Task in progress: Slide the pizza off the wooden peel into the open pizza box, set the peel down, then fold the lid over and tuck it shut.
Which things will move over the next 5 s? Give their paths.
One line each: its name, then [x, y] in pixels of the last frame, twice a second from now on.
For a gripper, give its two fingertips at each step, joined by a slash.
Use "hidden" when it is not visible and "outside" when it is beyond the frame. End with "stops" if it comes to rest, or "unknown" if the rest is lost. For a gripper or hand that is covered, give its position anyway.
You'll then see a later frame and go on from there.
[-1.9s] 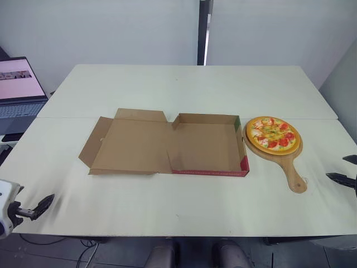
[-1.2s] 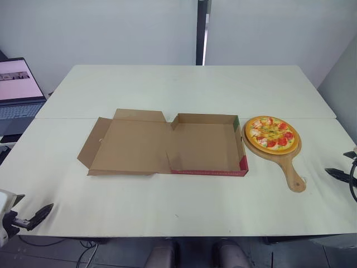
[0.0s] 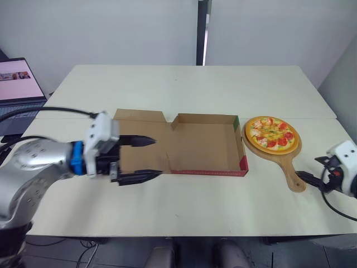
pizza: [272, 135] [272, 135] [267, 131] [278, 126] [262, 121] [238, 116] [224, 112] [215, 126] [204, 145] [205, 148] [205, 149]
wooden pizza peel: [275, 146] [275, 146] [271, 142] [280, 139] [265, 131] [244, 122] [232, 115] [233, 112] [246, 110] [275, 111] [295, 130]
left gripper: [156, 141]/[163, 172] [195, 143]/[196, 179] [196, 142]/[197, 178] [191, 135]/[194, 170] [178, 135]/[182, 167] [163, 137]/[169, 166] [154, 138]/[161, 166] [154, 141]/[161, 169] [158, 140]/[164, 169] [168, 130]/[174, 161] [194, 123]/[198, 158]
right gripper: [314, 159]/[295, 172] [290, 156]/[274, 168] [286, 159]/[278, 162] [292, 157]/[285, 160] [283, 146]/[277, 151] [271, 132]/[264, 140] [264, 122]/[257, 132] [265, 117]/[259, 128] [276, 119]/[271, 129] [302, 128]/[296, 135] [315, 153]/[306, 156]

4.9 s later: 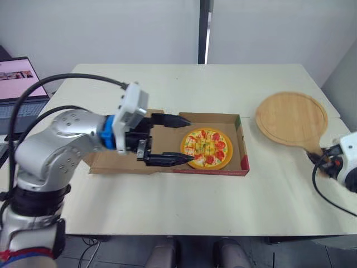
wooden pizza peel: [294, 126] [297, 146] [297, 148] stops
cardboard pizza box: [166, 143] [166, 143] [166, 143] [166, 143] [166, 143] [166, 143] [166, 143] [164, 141] [163, 137] [164, 131] [179, 122]
left gripper: [191, 123]/[195, 158] [207, 124]/[210, 156] [173, 129]/[182, 156] [139, 135]/[154, 157] [88, 171]/[104, 172] [98, 169]/[102, 173] [108, 159]/[110, 165] [109, 156]/[111, 162] [109, 155]/[110, 160] [114, 148]/[115, 152] [137, 130]/[138, 133]
right gripper: [316, 149]/[307, 153] [312, 167]/[305, 170] [297, 147]/[287, 159] [282, 126]/[270, 148] [237, 122]/[234, 151] [220, 124]/[221, 154] [218, 125]/[219, 155] [217, 124]/[218, 154] [216, 123]/[216, 152] [216, 120]/[214, 149] [218, 116]/[214, 144]

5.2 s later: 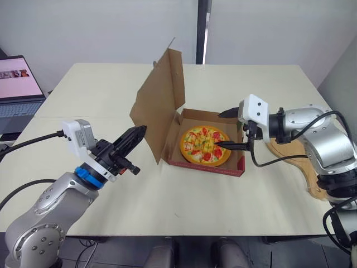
pizza: [205, 146] [204, 146] [204, 146] [203, 146] [203, 147] [203, 147] [202, 150] [201, 152] [197, 157] [191, 157] [189, 157]
cardboard pizza box: [184, 121] [185, 121] [184, 121] [184, 121] [184, 122] [184, 122] [184, 126] [182, 128] [185, 133] [191, 134] [198, 137]
left gripper: [145, 125]/[146, 128] [147, 128]/[148, 130] [147, 129]/[148, 131] [146, 129]/[147, 132] [145, 131]/[146, 134] [144, 132]/[146, 134] [144, 136]/[145, 138] [139, 137]/[141, 139] [137, 134]/[138, 136] [146, 117]/[147, 119] [157, 109]/[158, 111]
right gripper: [218, 116]/[214, 143] [223, 108]/[230, 116] [229, 114]/[234, 121] [234, 120]/[239, 126] [238, 123]/[241, 126] [240, 123]/[242, 126] [242, 125]/[244, 127] [243, 127]/[245, 129] [242, 134]/[244, 136] [242, 154]/[243, 157] [240, 174]/[241, 176]

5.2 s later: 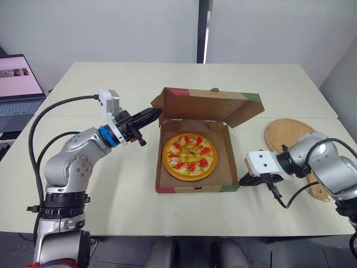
pizza: [190, 157] [190, 157] [190, 157] [190, 157] [194, 155] [197, 154] [197, 154] [197, 154] [194, 155] [190, 157] [188, 157]
wooden pizza peel: [297, 150] [297, 150] [297, 150] [297, 150] [296, 150] [295, 150] [295, 149] [294, 149] [291, 148] stops
cardboard pizza box: [201, 139] [201, 139] [200, 137] [200, 136] [204, 130] [207, 124] [207, 125] [205, 130] [202, 137] [197, 151] [194, 158]
left gripper: [162, 108]/[162, 111] [159, 108]/[160, 110] [157, 106]/[158, 107] [157, 105]/[158, 107] [163, 99]/[163, 101] [168, 93]/[169, 95] [169, 95]/[170, 97] [166, 101]/[167, 103] [163, 109]/[163, 111] [153, 125]/[154, 128] [149, 140]/[150, 143]
right gripper: [239, 181]/[240, 184] [241, 160]/[239, 167] [255, 116]/[241, 128] [251, 103]/[238, 109] [249, 96]/[241, 101] [248, 89]/[245, 92] [247, 91]/[245, 93] [245, 99]/[243, 101] [243, 110]/[241, 112] [238, 131]/[236, 133] [237, 144]/[235, 146]

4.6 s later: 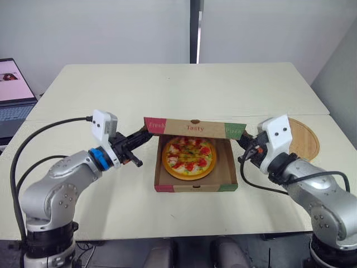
left gripper: [151, 128]/[152, 131] [148, 143]/[150, 146] [148, 142]/[150, 144] [147, 140]/[149, 143] [148, 144]/[150, 149] [148, 150]/[152, 157] [149, 156]/[154, 165] [137, 160]/[143, 170] [142, 146]/[143, 148] [145, 150]/[146, 151] [164, 133]/[165, 135]
right gripper: [237, 135]/[235, 137] [237, 146]/[235, 149] [245, 139]/[240, 145] [254, 131]/[244, 141] [251, 136]/[243, 145] [245, 144]/[241, 150] [240, 151]/[238, 155] [237, 153]/[236, 156] [238, 151]/[237, 154] [239, 152]/[238, 156] [238, 155]/[237, 158]

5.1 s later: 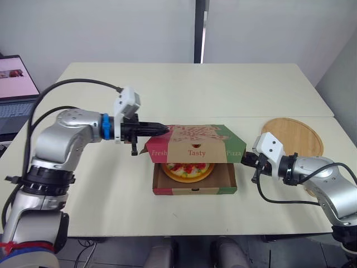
cardboard pizza box: [195, 160] [197, 160] [195, 160] [189, 162] stops
left gripper: [169, 128]/[170, 131] [171, 135]/[172, 137] [173, 143]/[173, 145] [173, 146]/[173, 148] [174, 148]/[174, 150] stops
right gripper: [238, 155]/[237, 158] [252, 159]/[252, 161] [247, 147]/[247, 149] [234, 160]/[234, 162] [234, 171]/[234, 173] [229, 176]/[229, 178] [233, 176]/[232, 181] [244, 161]/[240, 177] [218, 158]/[215, 190] [216, 153]/[211, 183] [216, 153]/[210, 184]

